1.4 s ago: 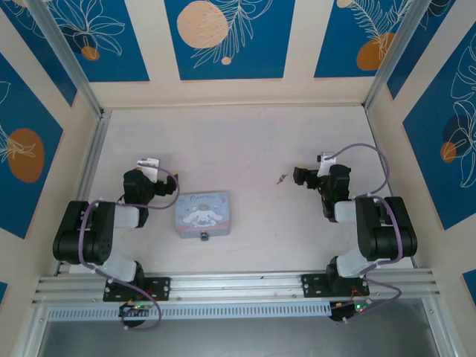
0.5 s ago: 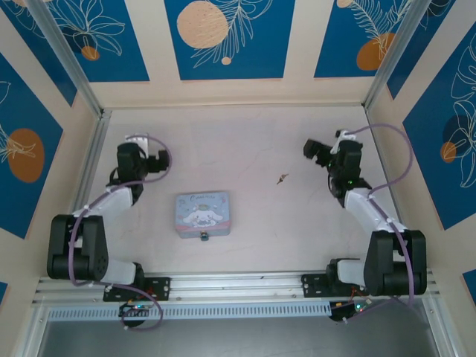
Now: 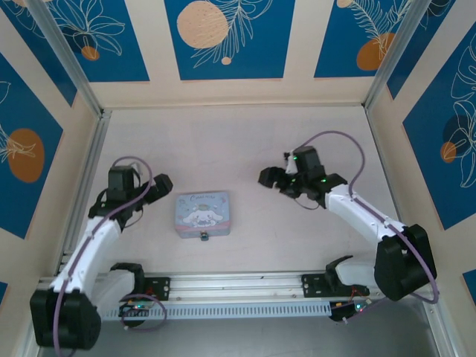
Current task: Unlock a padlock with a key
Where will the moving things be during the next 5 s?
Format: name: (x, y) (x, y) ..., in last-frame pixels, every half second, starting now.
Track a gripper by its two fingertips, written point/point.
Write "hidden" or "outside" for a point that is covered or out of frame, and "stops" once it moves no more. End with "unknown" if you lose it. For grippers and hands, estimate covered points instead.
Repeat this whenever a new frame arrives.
light blue cartoon tin box: (202, 214) (207, 208) (211, 203) (216, 197) (221, 191) (227, 184) (231, 181) stops
small metal padlock: (205, 237) (209, 230) (213, 224) (218, 217) (223, 211) (229, 204) (232, 200) stops
small brass keys: hidden hidden hidden hidden hidden hidden (282, 178) (282, 178) (282, 178) (274, 187) (260, 201)
robot's left gripper: (143, 191)/(165, 179) (161, 211)/(182, 200) (177, 208)/(198, 198) (194, 186)/(215, 176) (205, 177)/(226, 168) (189, 166)/(211, 158) (180, 172)/(203, 164) (181, 174)/(204, 166) (182, 173)/(205, 165) (183, 174)/(205, 166) (182, 177)/(204, 169)
robot's right gripper: (267, 176)/(283, 183) (236, 209)/(248, 213) (231, 200)/(236, 203) (245, 176)/(249, 180) (252, 165)/(261, 173) (288, 165)/(296, 173) (289, 173)/(297, 180) (285, 174)/(294, 180) (287, 176)/(294, 180) (292, 185)/(292, 185) (274, 208)/(275, 208)

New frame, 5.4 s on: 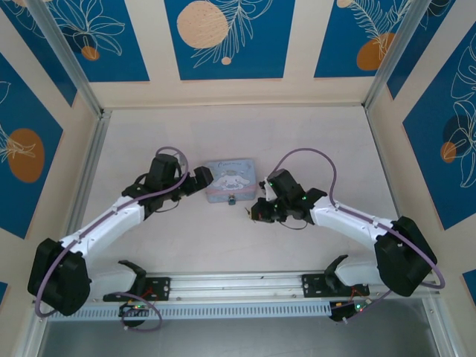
small brass keys: (249, 213) (232, 197) (228, 193) (228, 193) (227, 192) (227, 191) (229, 185) (232, 178) (234, 173) (235, 169) (237, 170)
robot's left gripper: (188, 184)/(209, 174) (212, 190)/(226, 182) (215, 188)/(228, 180) (221, 186)/(227, 182) (225, 184)/(227, 183) (226, 184)/(228, 183) (225, 180)/(225, 180) (229, 166)/(229, 166) (233, 157)/(233, 157) stops
robot's right gripper: (257, 212)/(257, 212) (236, 193)/(237, 193) (234, 193)/(235, 193) (234, 193)/(235, 193) (233, 192)/(234, 192) (233, 192)/(233, 192) (237, 183)/(256, 189) (244, 170)/(252, 176) (237, 161)/(241, 164) (236, 160)/(239, 163) (238, 167)/(240, 170)

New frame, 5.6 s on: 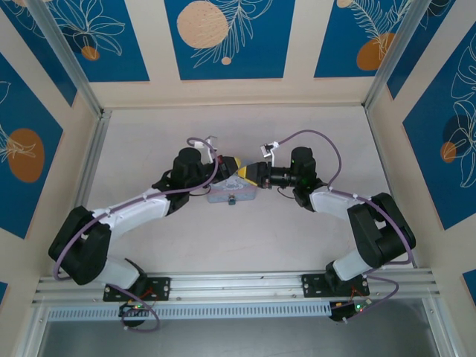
small brass keys: (239, 170) (239, 169) (241, 170) (243, 172) hidden hidden hidden hidden hidden (226, 169) (228, 167)
robot's left gripper: (239, 159)/(239, 159) (240, 158)/(240, 158) (238, 159)/(241, 157) (220, 162)/(233, 153) (218, 173)/(231, 162) (223, 176)/(232, 167) (228, 173)/(232, 169) (232, 171)/(232, 171) (229, 170)/(229, 170) (225, 159)/(225, 159) (225, 151)/(225, 151)
robot's right gripper: (240, 167)/(243, 170) (239, 164)/(241, 167) (240, 167)/(241, 167) (248, 175)/(249, 175) (245, 182)/(246, 182) (240, 178)/(241, 178) (239, 179)/(239, 179) (238, 179)/(239, 179) (245, 174)/(263, 172) (252, 162)/(260, 169) (241, 151)/(243, 159)

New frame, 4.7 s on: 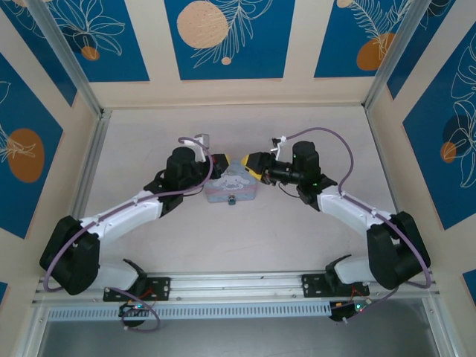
robot's right gripper: (246, 157)/(250, 163) (238, 153)/(239, 159) (232, 156)/(233, 161) (232, 156)/(232, 160) (239, 152)/(240, 157) (231, 155)/(232, 159) (231, 156)/(231, 157) (236, 159)/(236, 160) (239, 163)/(239, 163) stops

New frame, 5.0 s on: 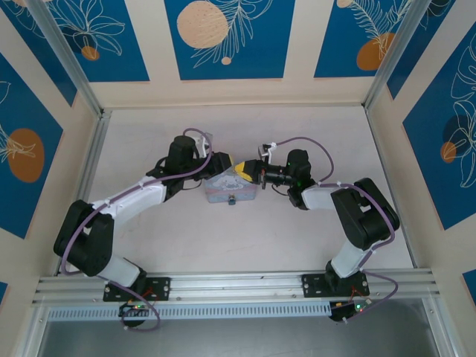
small brass keys: (233, 169) (234, 170) (231, 169) (229, 167) (228, 165) (227, 164) (228, 171) (229, 180) (230, 189) hidden hidden
robot's left gripper: (228, 160)/(232, 158) (232, 158)/(232, 158) (230, 160)/(230, 160) (226, 156)/(226, 156) (225, 155)/(225, 155) (224, 153)/(224, 153) (223, 153)/(223, 153) (221, 157)/(222, 157) (206, 176)/(224, 169) (216, 202)/(236, 204) (224, 200)/(245, 205)
robot's right gripper: (238, 163)/(238, 163) (238, 161)/(238, 164) (243, 155)/(243, 163) (234, 154)/(234, 160) (232, 156)/(232, 160) (231, 158)/(231, 160) (232, 158)/(232, 158) (234, 157)/(234, 158) (249, 164)/(249, 165) (252, 176)/(252, 176) (253, 172)/(253, 172)

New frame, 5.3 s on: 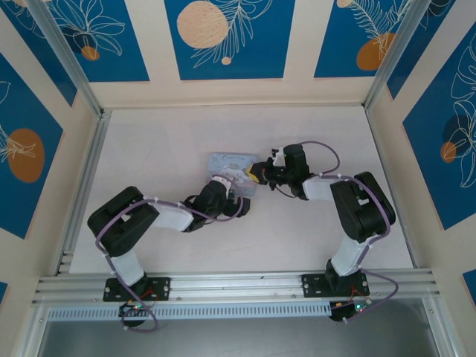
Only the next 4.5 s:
small metal padlock: (231, 194) (234, 192) (236, 191) hidden hidden hidden (240, 175) stops
robot's left gripper: (227, 193)/(248, 198) (236, 189)/(253, 191) (240, 188)/(253, 187) (240, 188)/(245, 187) (243, 187)/(244, 187) (243, 188)/(245, 187) (243, 179)/(244, 179) stops
robot's right gripper: (251, 169)/(251, 169) (251, 167)/(252, 167) (251, 167)/(252, 167) (251, 167)/(252, 167) (251, 167)/(251, 167) (258, 161)/(258, 161) (266, 192)/(266, 192) (260, 191)/(260, 191) (258, 189)/(258, 189) (255, 185)/(256, 186)

